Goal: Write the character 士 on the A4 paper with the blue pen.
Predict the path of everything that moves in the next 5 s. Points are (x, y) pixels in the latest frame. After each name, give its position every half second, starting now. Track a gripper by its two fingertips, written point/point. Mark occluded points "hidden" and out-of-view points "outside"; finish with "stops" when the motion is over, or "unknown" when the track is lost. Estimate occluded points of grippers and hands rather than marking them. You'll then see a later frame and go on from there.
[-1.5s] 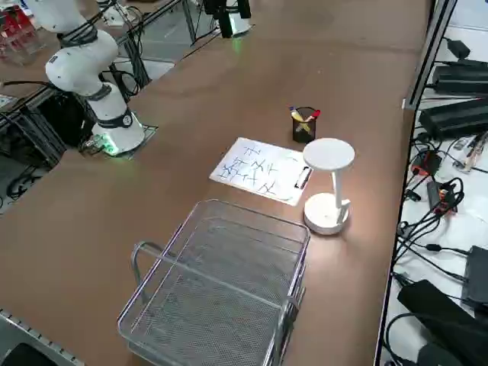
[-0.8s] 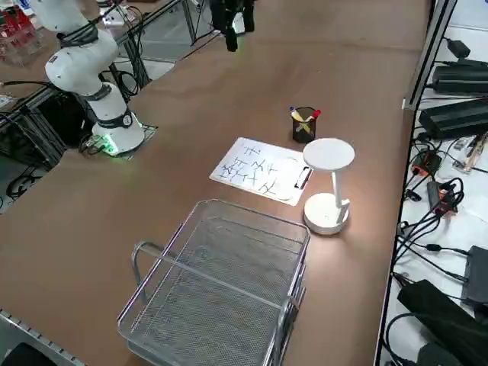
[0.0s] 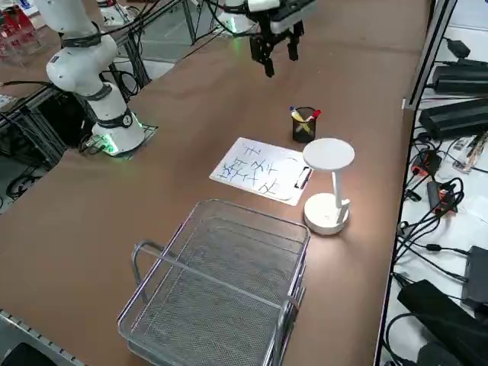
gripper: (270, 77)/(295, 61) (278, 95)/(304, 81) (277, 107)/(302, 93) (275, 104)/(299, 92) (274, 109)/(297, 99) (277, 110)/(300, 101) (279, 114)/(300, 105) (280, 114)/(300, 106) (281, 116)/(300, 109) stops

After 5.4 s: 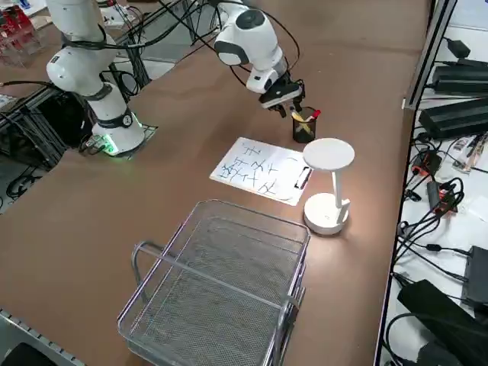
blue and white marker pen: (300, 120) (300, 120) (300, 120) (300, 120) (300, 120) (300, 115) (299, 108) (293, 100) (285, 104) (277, 113) (272, 122)
gripper: (285, 116)/(299, 111) (288, 116)/(300, 112) (290, 116)/(298, 112) (291, 115)/(297, 113) (293, 114)/(298, 112) (294, 112)/(299, 110) (294, 102)/(299, 100) (288, 95)/(294, 93) (286, 80)/(291, 78) (269, 95)/(274, 92) (269, 120)/(273, 117)

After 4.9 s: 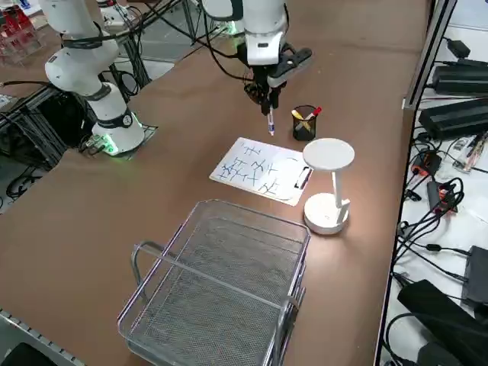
blue and white marker pen: (271, 120) (275, 130) (279, 140) (282, 148) (282, 150) (281, 151) (282, 152) (283, 151) (284, 150) (286, 147) (287, 146)
gripper: (267, 113)/(272, 110) (274, 134)/(278, 131) (278, 138)/(282, 136) (280, 141)/(284, 138) (279, 144)/(283, 141) (278, 145)/(283, 142) (280, 145)/(284, 143) (281, 144)/(285, 141) (281, 143)/(286, 140) (283, 140)/(288, 138) (284, 139)/(289, 136)

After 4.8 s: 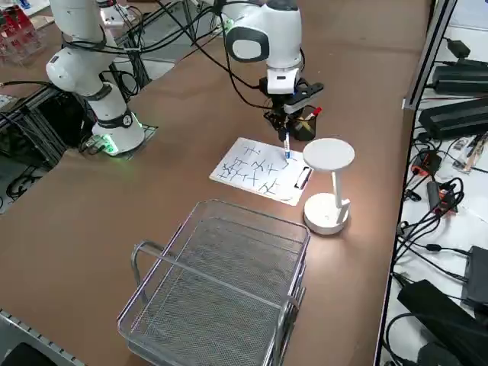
blue and white marker pen: (287, 146) (288, 145) (290, 143) (289, 145) (287, 151) (287, 153) (286, 154) stops
gripper: (284, 139)/(288, 137) (285, 138)/(289, 136) (286, 137)/(291, 134) (287, 138)/(291, 135) (284, 145)/(288, 142) (282, 147)/(287, 144) (282, 147)/(287, 144) (283, 147)/(287, 144) (280, 151)/(285, 148) stops

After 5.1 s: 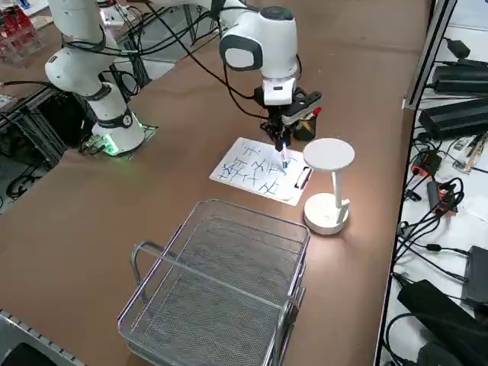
blue and white marker pen: (284, 156) (285, 155) (286, 154) (287, 151) (289, 147) (291, 143) (292, 141) (293, 139) (291, 140) (287, 142) (287, 145)
gripper: (281, 149)/(285, 146) (282, 146)/(286, 143) (282, 146)/(287, 143) (283, 145)/(288, 142) (285, 140)/(290, 138) (287, 137)/(292, 135) (288, 137)/(293, 134) (289, 133)/(294, 130) (286, 131)/(289, 127) (285, 136)/(285, 132) (283, 142)/(281, 139)

